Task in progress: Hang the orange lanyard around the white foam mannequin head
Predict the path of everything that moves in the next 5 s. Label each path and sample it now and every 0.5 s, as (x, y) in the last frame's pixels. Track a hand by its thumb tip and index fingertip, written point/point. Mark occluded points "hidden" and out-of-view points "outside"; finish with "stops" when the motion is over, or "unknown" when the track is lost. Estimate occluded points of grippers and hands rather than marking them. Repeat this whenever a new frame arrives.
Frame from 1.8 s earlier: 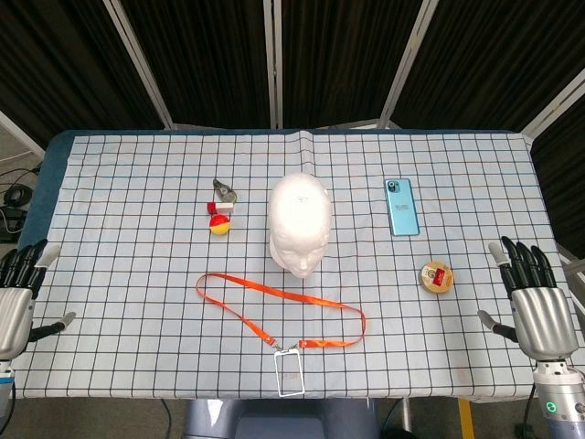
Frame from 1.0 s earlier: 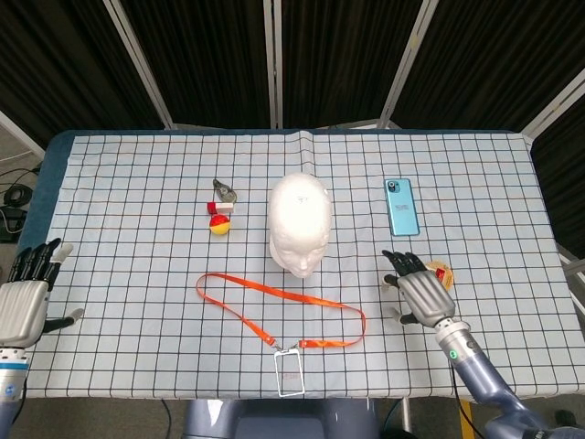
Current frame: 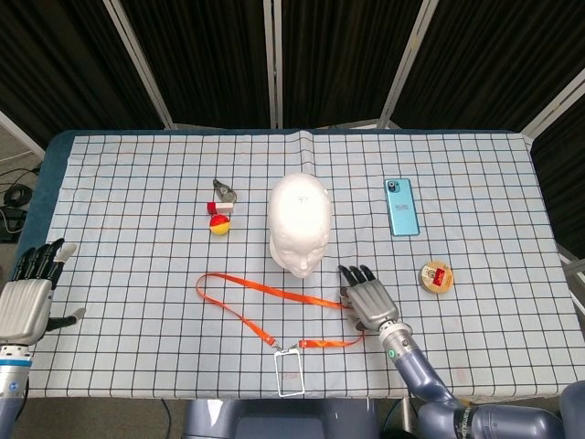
orange lanyard with badge holder: (282, 326) (282, 326) (282, 326) (282, 326) (282, 326) (283, 326) (284, 326) (284, 326) (285, 322) (290, 294) (294, 263)
left robot hand: (84, 310)/(75, 245) (85, 310)/(76, 245) (116, 293)/(117, 244) (187, 277)/(194, 253) (214, 278)/(222, 265) (222, 280)/(226, 271) (222, 279)/(224, 275) (218, 276)/(221, 272) (221, 265)/(223, 261) (225, 248)/(228, 245) (228, 225)/(231, 221)
right robot hand: (348, 315)/(346, 306) (346, 312)/(344, 306) (343, 311)/(341, 306) (347, 309)/(345, 306) (352, 308)/(350, 305) (354, 308)/(352, 305) (355, 309)/(354, 305) (352, 310)/(351, 305) (349, 296)/(348, 291) (351, 267)/(350, 262) (355, 233)/(355, 228)

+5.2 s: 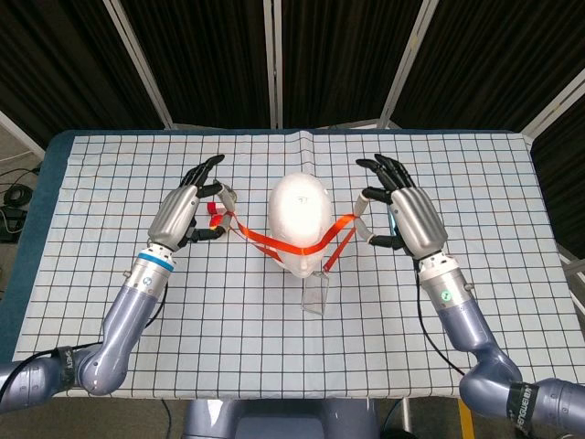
orange lanyard with badge holder: (294, 254) (297, 224) (303, 212) (303, 224) (303, 229) (303, 229) (303, 229) (303, 229) (304, 236) stops
left robot hand: (229, 214)/(232, 210) (230, 185)/(233, 180) (225, 187)/(222, 137) (212, 196)/(203, 135) (158, 219)/(150, 149) (95, 273)/(83, 206) (83, 292)/(69, 226) (85, 293)/(72, 227) (89, 293)/(77, 229) stops
right robot hand: (356, 219)/(356, 215) (361, 168)/(362, 164) (374, 157)/(379, 124) (408, 159)/(411, 116) (458, 186)/(441, 146) (422, 264)/(394, 236) (366, 278)/(340, 255) (363, 279)/(342, 263) (362, 301)/(340, 287) (362, 338)/(335, 327) (359, 316)/(336, 298)

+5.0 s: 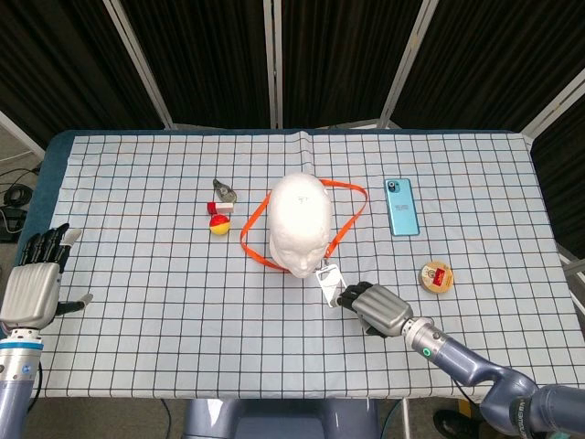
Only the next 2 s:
orange lanyard with badge holder: (304, 241) (304, 241) (304, 249) (303, 263) (303, 270)
right robot hand: (359, 316)/(336, 298) (355, 309)/(330, 294) (357, 334)/(328, 320) (357, 356)/(327, 344) (355, 365)/(326, 354)

